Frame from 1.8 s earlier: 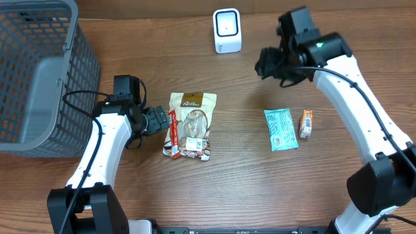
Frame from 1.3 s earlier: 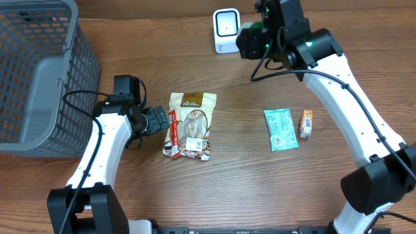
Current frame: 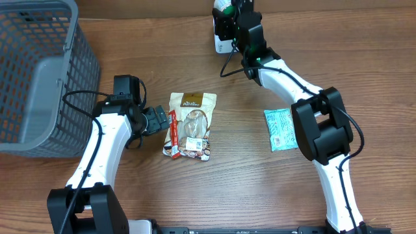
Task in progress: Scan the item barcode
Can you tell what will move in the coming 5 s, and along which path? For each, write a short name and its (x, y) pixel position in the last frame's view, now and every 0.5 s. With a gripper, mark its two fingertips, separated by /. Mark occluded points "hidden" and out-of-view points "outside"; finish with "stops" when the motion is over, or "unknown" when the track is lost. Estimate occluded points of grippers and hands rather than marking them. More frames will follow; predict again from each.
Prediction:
green-lidded jar: (225, 7) (229, 7) (228, 12) (228, 14) (228, 15) hidden hidden hidden (340, 120) (338, 124) (344, 117)
robot's right gripper: (217, 10)/(235, 8) (220, 8)/(237, 9) (219, 16)/(236, 17) (219, 18)/(235, 18) (219, 19)/(235, 19) (217, 11)/(233, 11) outside (323, 70)/(345, 78) (332, 118)/(351, 128) (328, 125)/(346, 135) (335, 116)/(358, 127)

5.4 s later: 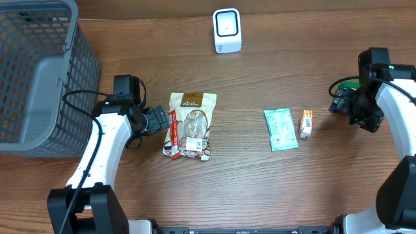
robot's right gripper: (335, 113)/(360, 126) (336, 92)/(362, 101) (337, 75)/(363, 82) (337, 78)/(364, 85) (336, 95)/(362, 101) (330, 103)/(351, 109) (321, 105)/(340, 112) (295, 121)/(315, 124) (298, 124)/(307, 125) (301, 123)/(304, 123) (272, 118)/(274, 117)

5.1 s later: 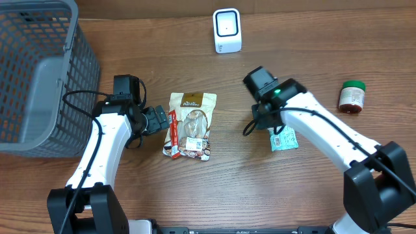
robot's right gripper: (270, 120)/(272, 119) (275, 118)/(278, 118) (273, 124)/(276, 123) (256, 128)/(281, 123) (257, 124)/(277, 122) (249, 124)/(265, 121) (249, 128)/(263, 124) (254, 132)/(266, 128) stops

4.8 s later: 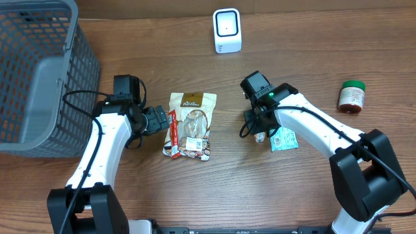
small orange packet: (259, 129) (259, 129) (259, 129) (257, 122) (263, 101) (268, 73) (252, 20) (221, 4) hidden hidden hidden
robot's right gripper: (252, 128)/(264, 125) (255, 130)/(265, 127) (259, 129)/(260, 129) (259, 119)/(259, 119) (266, 105)/(266, 105) (278, 70)/(279, 70) (252, 21)/(253, 21) (222, 8)/(223, 8) (231, 12)/(231, 12) (235, 22)/(235, 22) (233, 25)/(234, 25)

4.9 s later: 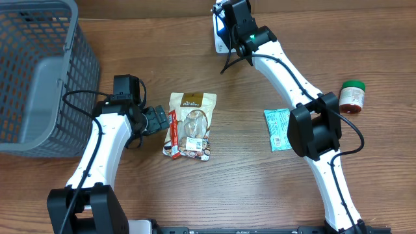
small orange packet: hidden hidden hidden hidden (305, 86) (308, 101) (312, 109) (317, 110) (322, 110) stops
teal packet: (281, 129) (281, 129) (281, 129) (281, 129) (281, 129) (281, 129) (281, 129) (281, 129) (281, 129) (281, 129) (273, 133)
robot's right gripper: (233, 25)/(234, 24) (234, 27)/(234, 26) (233, 27)/(233, 27) (271, 21)/(272, 21) (310, 89)/(310, 89) (312, 105)/(316, 105) (310, 105)/(323, 106) (317, 104)/(332, 104) (307, 107)/(319, 108) (285, 123)/(298, 123) (281, 135)/(295, 135)

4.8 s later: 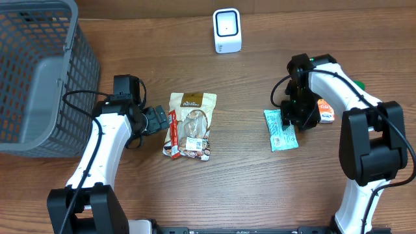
teal packet: (281, 129) (261, 138) (248, 136) stops
robot's left gripper: (135, 136)/(163, 123) (135, 136)/(163, 123) (135, 136)/(163, 123) (135, 146)/(164, 136) (135, 144)/(164, 134) (180, 118)/(180, 118) (231, 130)/(231, 130) (237, 139)/(237, 139) (241, 151)/(252, 152) (232, 140)/(239, 141) (238, 135)/(251, 136)
robot's right gripper: (284, 131)/(298, 131) (256, 142)/(273, 144) (245, 133)/(262, 136) (253, 114)/(280, 117) (256, 114)/(282, 117) (258, 116)/(281, 119) (261, 107)/(272, 108) (261, 105)/(271, 106) (261, 106)/(272, 108) (260, 109)/(274, 110) (259, 109)/(275, 110)

